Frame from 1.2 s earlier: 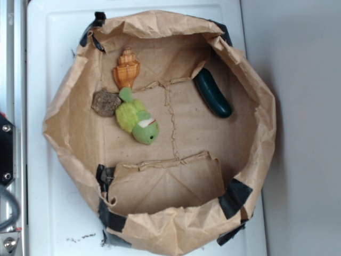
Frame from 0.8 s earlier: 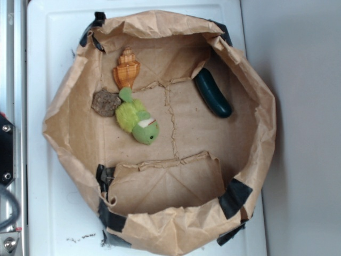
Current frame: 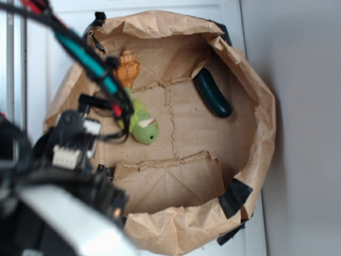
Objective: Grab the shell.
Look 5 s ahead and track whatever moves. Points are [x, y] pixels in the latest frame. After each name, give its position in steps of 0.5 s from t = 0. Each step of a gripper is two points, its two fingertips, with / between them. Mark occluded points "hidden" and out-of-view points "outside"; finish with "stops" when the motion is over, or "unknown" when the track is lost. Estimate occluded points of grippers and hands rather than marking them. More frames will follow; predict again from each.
black robot gripper: [80, 214]/[97, 138] [103, 166]/[137, 106] [104, 110]/[167, 74] [92, 99]/[162, 71] [108, 100]/[172, 74] [104, 105]/[165, 83] [93, 109]/[155, 90] [103, 103]/[161, 84] [110, 88]/[164, 73] [103, 74]/[155, 62] [96, 83]/[145, 72]

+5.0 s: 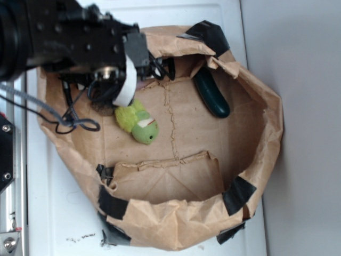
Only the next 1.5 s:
green plush turtle: [137, 118] [139, 117] [143, 114] [146, 111]
black robot gripper: [96, 83]/[145, 72] [108, 84]/[134, 79] [109, 94]/[135, 86] [110, 105]/[135, 94]

